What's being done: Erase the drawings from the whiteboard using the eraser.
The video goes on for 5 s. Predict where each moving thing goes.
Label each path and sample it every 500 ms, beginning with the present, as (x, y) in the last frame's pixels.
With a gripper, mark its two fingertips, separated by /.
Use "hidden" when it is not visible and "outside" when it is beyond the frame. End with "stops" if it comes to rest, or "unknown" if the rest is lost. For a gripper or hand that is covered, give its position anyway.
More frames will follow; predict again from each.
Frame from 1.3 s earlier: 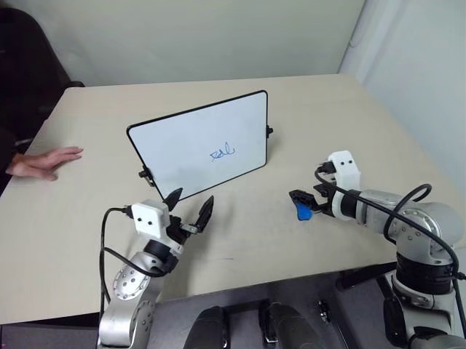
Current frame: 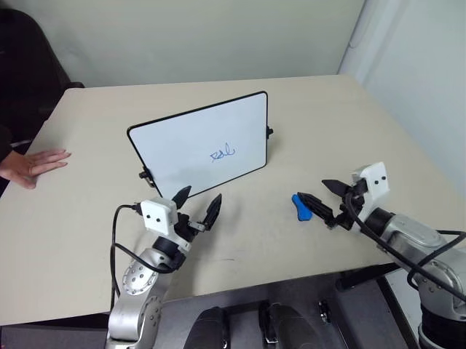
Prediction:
blue bone-shaped eraser: (301, 207) (301, 206) (300, 206) (299, 205) (288, 189) (275, 168) (258, 156) (225, 156) (211, 162) (208, 163) (235, 146)
left gripper: (191, 185)/(221, 193) (190, 188)/(221, 196) (189, 191)/(220, 199) (189, 195)/(220, 201) (190, 193)/(220, 200) (190, 190)/(220, 197) (189, 188)/(220, 195) (187, 187)/(218, 195) (183, 189)/(215, 196) stops
right gripper: (297, 193)/(322, 181) (299, 201)/(319, 191) (296, 202)/(311, 194) (292, 204)/(303, 198) (282, 188)/(292, 183) (270, 168)/(279, 164) (254, 155)/(263, 151) (220, 155)/(229, 151) (206, 163)/(215, 158) (204, 164)/(212, 158) (231, 147)/(239, 143)

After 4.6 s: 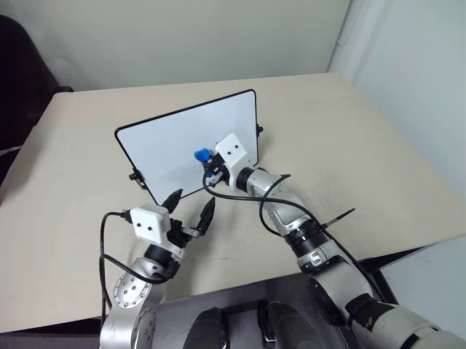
blue bone-shaped eraser: (207, 162) (242, 142) (220, 159) (199, 160) (208, 151) (205, 154) (191, 167) (185, 169) (201, 154) (233, 151) (269, 184)
right gripper: (203, 164)/(212, 158) (237, 143)/(246, 139) (216, 159)/(224, 154) (195, 162)/(204, 157) (204, 153)/(213, 147) (201, 156)/(210, 151) (187, 169)/(196, 162) (182, 171)/(190, 165) (197, 156)/(206, 151) (228, 153)/(238, 148) (264, 184)/(274, 179)

